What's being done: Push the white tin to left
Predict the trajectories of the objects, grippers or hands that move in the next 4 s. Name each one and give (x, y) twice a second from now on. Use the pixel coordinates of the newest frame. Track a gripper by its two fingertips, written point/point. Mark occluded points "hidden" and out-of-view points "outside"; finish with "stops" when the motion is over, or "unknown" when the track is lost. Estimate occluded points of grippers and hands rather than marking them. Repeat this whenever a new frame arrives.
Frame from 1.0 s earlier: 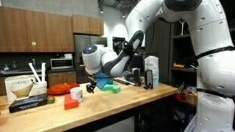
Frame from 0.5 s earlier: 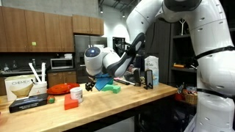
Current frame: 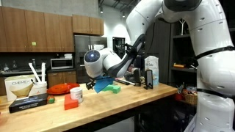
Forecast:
gripper: (102, 82)/(92, 88) (104, 83)/(94, 89) (100, 88)/(90, 95) (91, 91)/(80, 96) (88, 94)/(77, 98) (79, 93)/(69, 97) (65, 81)/(54, 80) (62, 78)/(51, 77) (63, 79)/(52, 78)

